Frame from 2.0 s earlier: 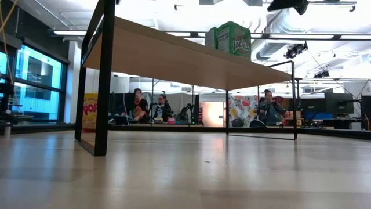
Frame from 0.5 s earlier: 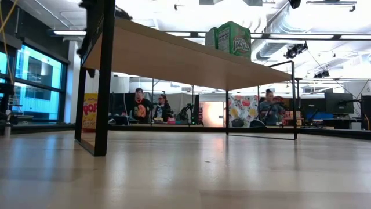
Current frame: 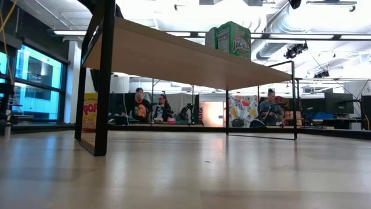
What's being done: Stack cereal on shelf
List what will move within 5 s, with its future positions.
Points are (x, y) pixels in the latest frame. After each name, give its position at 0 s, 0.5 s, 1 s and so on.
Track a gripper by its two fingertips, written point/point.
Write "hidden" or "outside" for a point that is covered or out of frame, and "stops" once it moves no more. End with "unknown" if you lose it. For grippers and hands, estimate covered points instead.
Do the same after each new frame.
yellow Corn Pops cereal box: (93, 113) (93, 113) (93, 112) (110, 82) (146, 23) (165, 18) (172, 29) (181, 33) (188, 36) stops
robot's left gripper: (99, 90)/(101, 92) (97, 99)/(99, 101) (97, 102)/(99, 103) (107, 82)/(111, 81) outside (158, 13)/(164, 4) (166, 27)/(171, 20) (171, 29)/(177, 19) (178, 20)/(184, 8) outside outside
robot's right gripper: outside outside (258, 2)/(258, 2) (257, 4)/(257, 4) (260, 10)/(260, 10) (260, 10)/(260, 10) (260, 10)/(260, 10) (260, 10)/(260, 10) (260, 10)/(260, 10) outside (205, 3)/(205, 3)

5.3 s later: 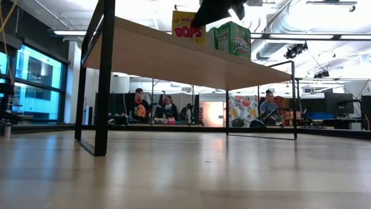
robot's right gripper: (192, 25)/(192, 25) (199, 39)/(199, 39) (198, 43)/(198, 43) (187, 35)/(187, 35) (183, 32)/(183, 32) (193, 39)/(193, 39) (257, 28)/(257, 28) (245, 45)/(245, 45) (244, 49)/(244, 49) (252, 34)/(252, 34) outside

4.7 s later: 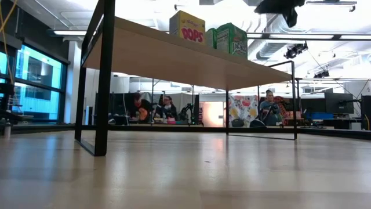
blue Rice Krispies cereal box: hidden hidden hidden hidden hidden hidden hidden hidden hidden (296, 6) (177, 5)
robot's right gripper: (253, 13)/(253, 13) outside outside outside outside outside outside outside outside outside outside

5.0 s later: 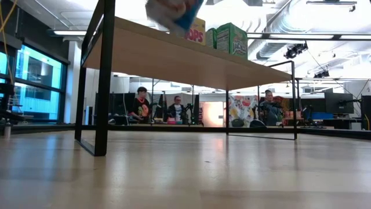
blue Rice Krispies cereal box: (177, 5) (179, 9) (182, 15) (182, 15) (182, 15) (182, 15) (172, 16) (167, 16) (164, 16) (153, 15) (150, 15)
robot's right gripper: outside outside/(188, 1) outside/(182, 4) outside outside (217, 9)/(217, 9) (196, 26)/(196, 26) (184, 21)/(184, 21) (192, 26)/(192, 26) (175, 23)/(175, 23) (179, 24)/(179, 24)

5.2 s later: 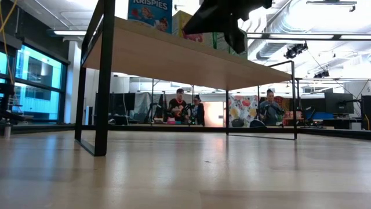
robot's right gripper: (183, 31)/(183, 31) (174, 9)/(174, 9) (168, 16)/(168, 16) (165, 19)/(165, 19) (151, 19)/(151, 19) (151, 16)/(151, 16) outside outside outside outside outside

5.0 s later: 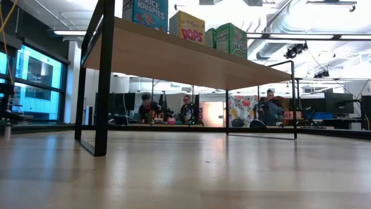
yellow Corn Pops cereal box: hidden hidden hidden (350, 1) (299, 8) (248, 16) (214, 21) (208, 24) (208, 24) (207, 26) (206, 28)
robot's right gripper: outside outside outside outside outside (225, 9)/(222, 15) (213, 7)/(209, 16) outside/(205, 5) outside outside (221, 24)/(221, 24)

